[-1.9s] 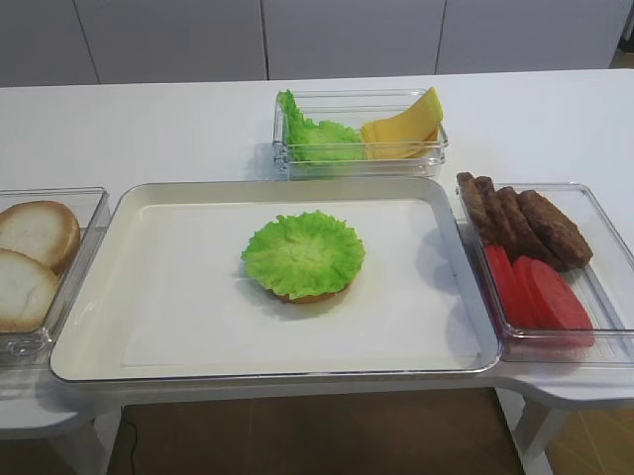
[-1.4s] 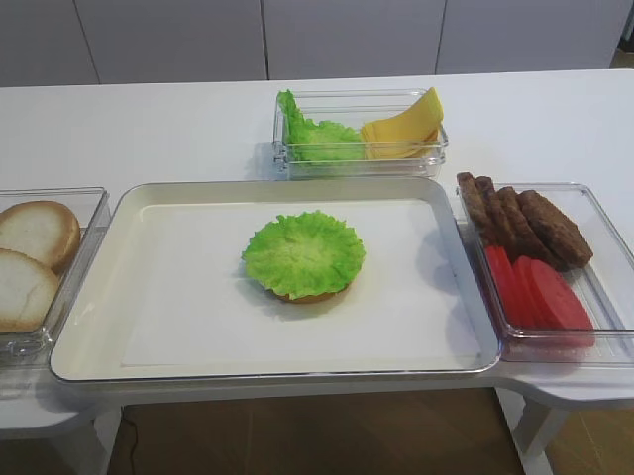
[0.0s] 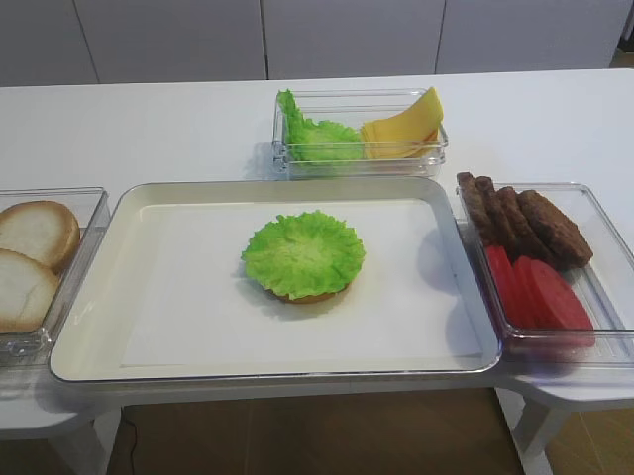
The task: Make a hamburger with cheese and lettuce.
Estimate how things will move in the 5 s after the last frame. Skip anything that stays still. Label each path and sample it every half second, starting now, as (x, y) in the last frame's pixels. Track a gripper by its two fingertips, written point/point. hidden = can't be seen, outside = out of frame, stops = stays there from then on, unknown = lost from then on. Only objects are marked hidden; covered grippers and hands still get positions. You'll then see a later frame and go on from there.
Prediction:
red tomato slice: (504, 286) (504, 286) (504, 286) (504, 286) (504, 286) (504, 286) (504, 286) (505, 286) (506, 287) (506, 283) (503, 269)
robot's right gripper: outside outside (530, 185)/(584, 183) (459, 258)/(505, 247) (461, 267)/(498, 257) (467, 263)/(497, 254) (467, 266)/(496, 257) (476, 264)/(487, 260) (481, 263)/(486, 261) (485, 248)/(490, 246) (492, 226)/(497, 225)

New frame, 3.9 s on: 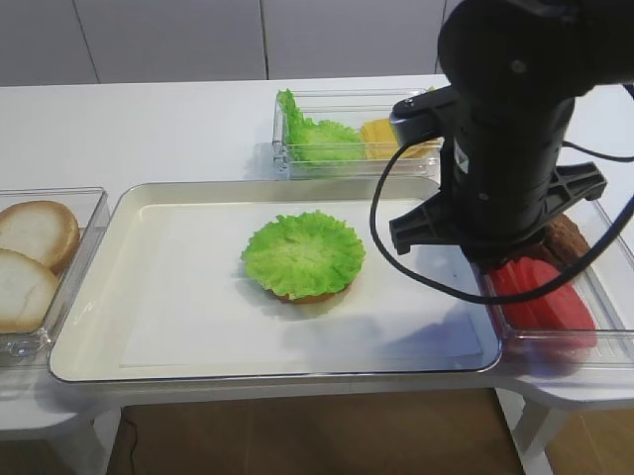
red tomato slice: (506, 288) (506, 284) (504, 275) (500, 244) (485, 203) (435, 182) (373, 195) (345, 199) (337, 216) (331, 225) (326, 227)
robot's right gripper: (481, 264)/(486, 262) (484, 255)/(489, 254) (490, 231)/(495, 230) (494, 200)/(500, 199) (483, 152)/(489, 152) (425, 129)/(430, 128) (358, 153)/(362, 152) (329, 162)/(334, 160) (318, 182)/(322, 180) (310, 193)/(314, 192) (298, 200)/(318, 192)

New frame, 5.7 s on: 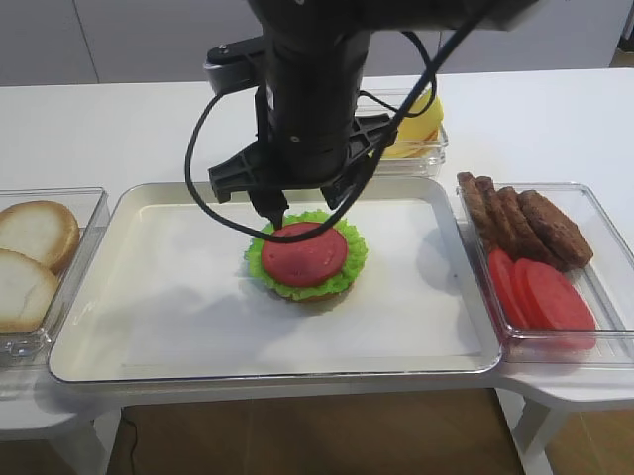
robot's right gripper: (279, 217)/(325, 200) (386, 145)/(432, 138) (586, 82)/outside outside outside outside outside outside outside outside unknown

